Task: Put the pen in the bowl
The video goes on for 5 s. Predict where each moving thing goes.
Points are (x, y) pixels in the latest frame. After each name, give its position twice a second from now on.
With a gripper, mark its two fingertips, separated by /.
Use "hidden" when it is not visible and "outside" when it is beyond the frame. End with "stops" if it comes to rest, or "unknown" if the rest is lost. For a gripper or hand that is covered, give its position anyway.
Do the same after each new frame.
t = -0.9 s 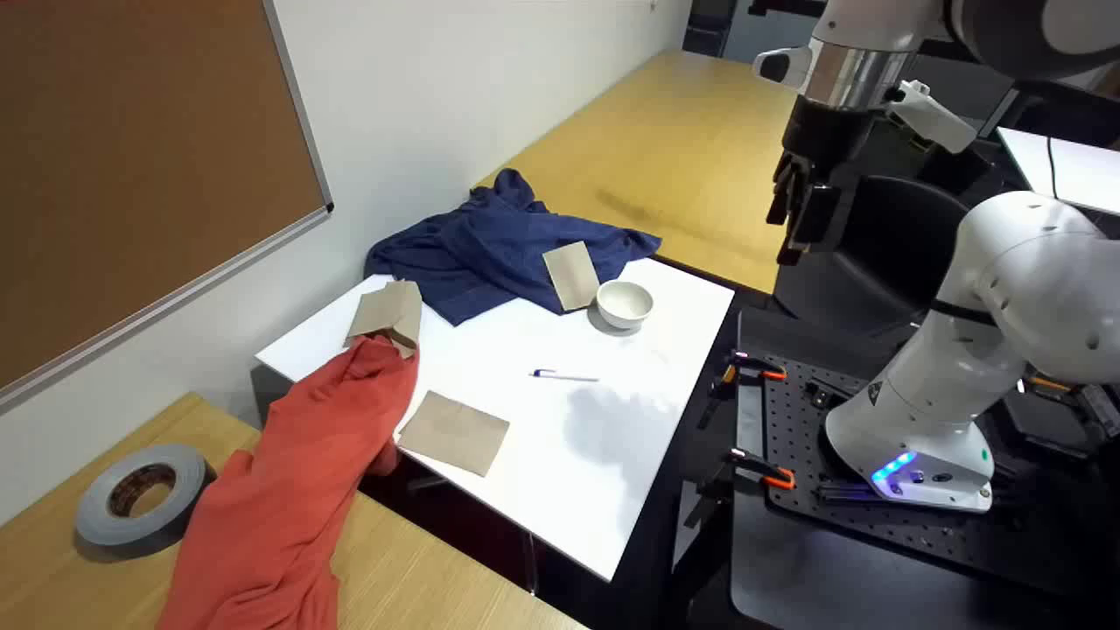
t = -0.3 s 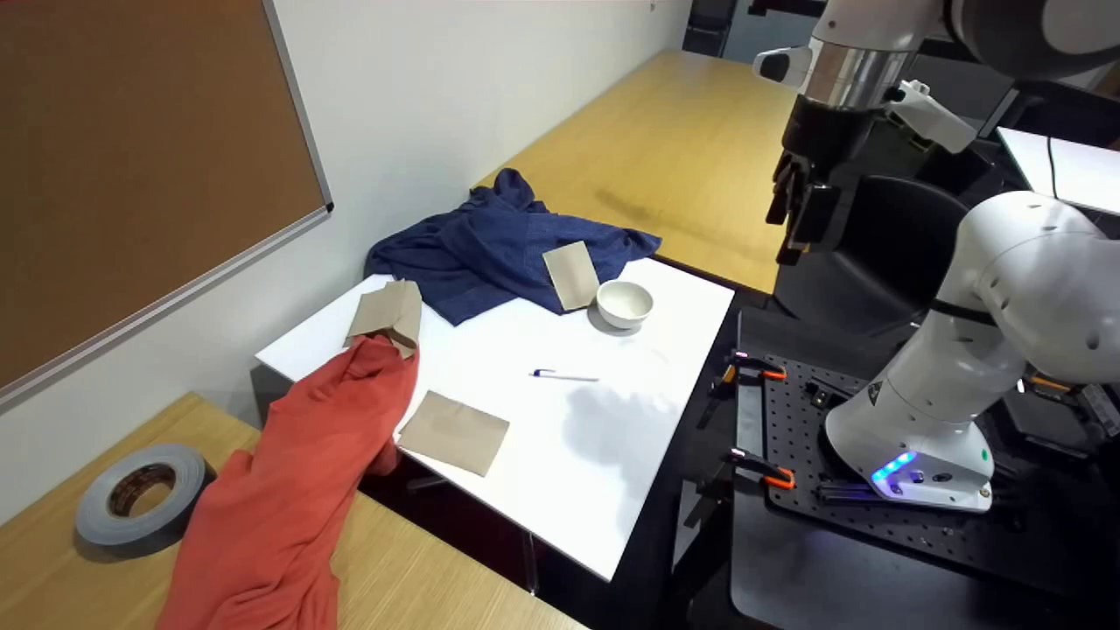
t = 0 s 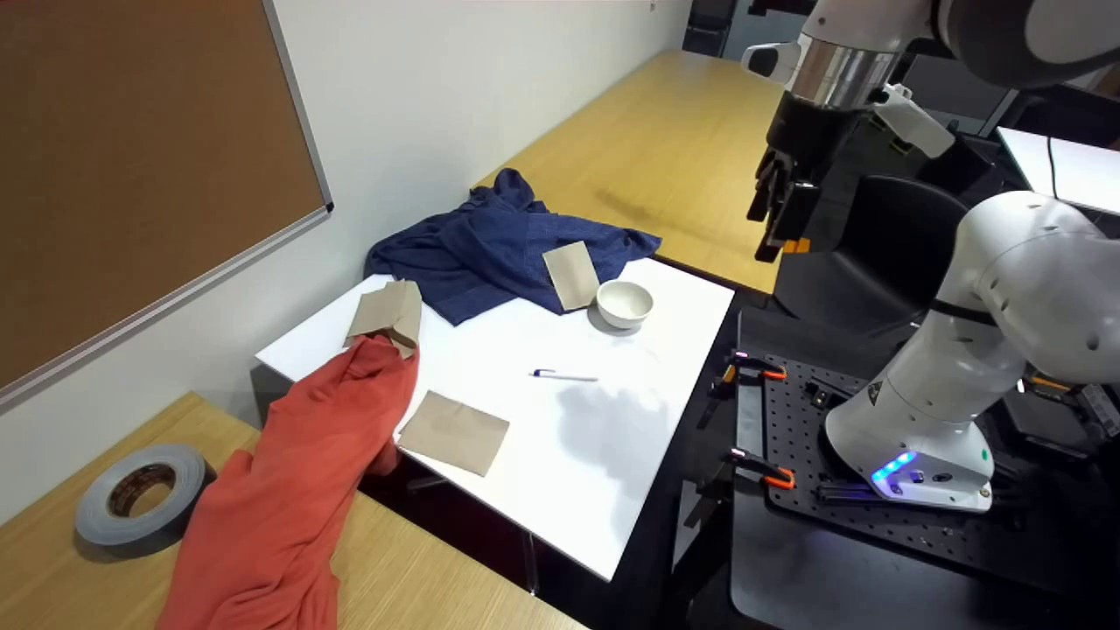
gripper: (752, 220)/(762, 257) (695, 233)/(698, 270) (638, 262)/(637, 301) (600, 279)/(595, 316) (585, 288)/(578, 324) (582, 291)/(576, 326) (571, 308)/(565, 341) (563, 324)/(556, 356) (555, 339)/(549, 371) (553, 346)/(545, 377) (555, 350)/(548, 380)

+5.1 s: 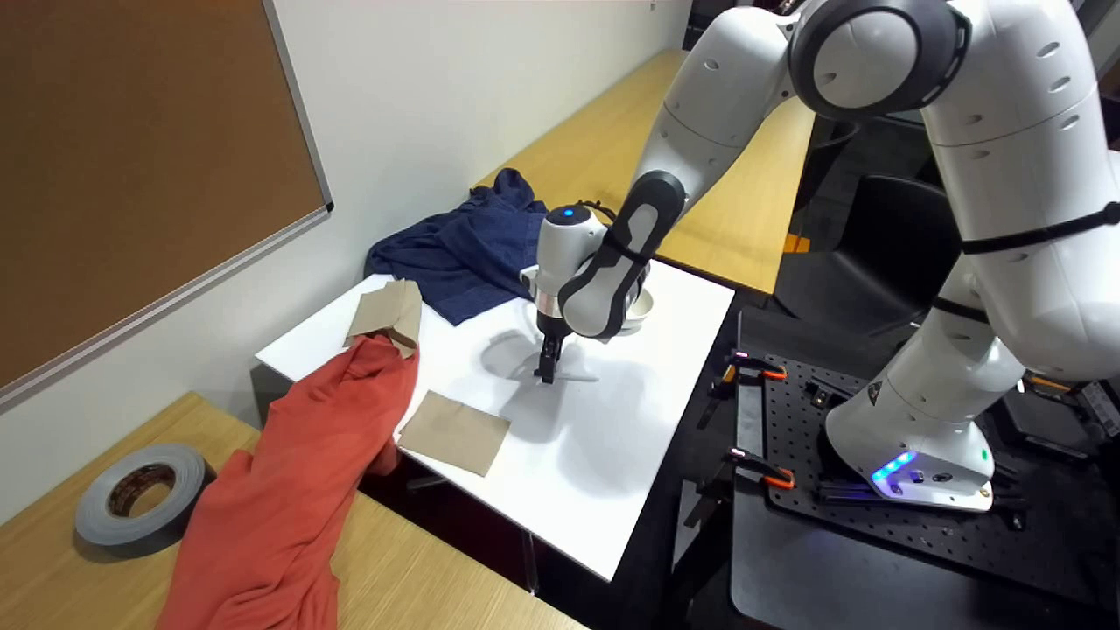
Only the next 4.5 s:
white pen with dark cap: (563, 374) (563, 369) (558, 346) (558, 302) (576, 264) (592, 256) (603, 260) (611, 269) (614, 280) (614, 285)
gripper: (555, 352)/(548, 379) (551, 358)/(549, 368) (545, 350)/(542, 355) (544, 287)/(539, 291) (572, 247)/(566, 249) (596, 240)/(589, 241) (607, 248)/(601, 248) (616, 256)/(609, 257) (620, 258)/(608, 259) (632, 251)/(599, 254)

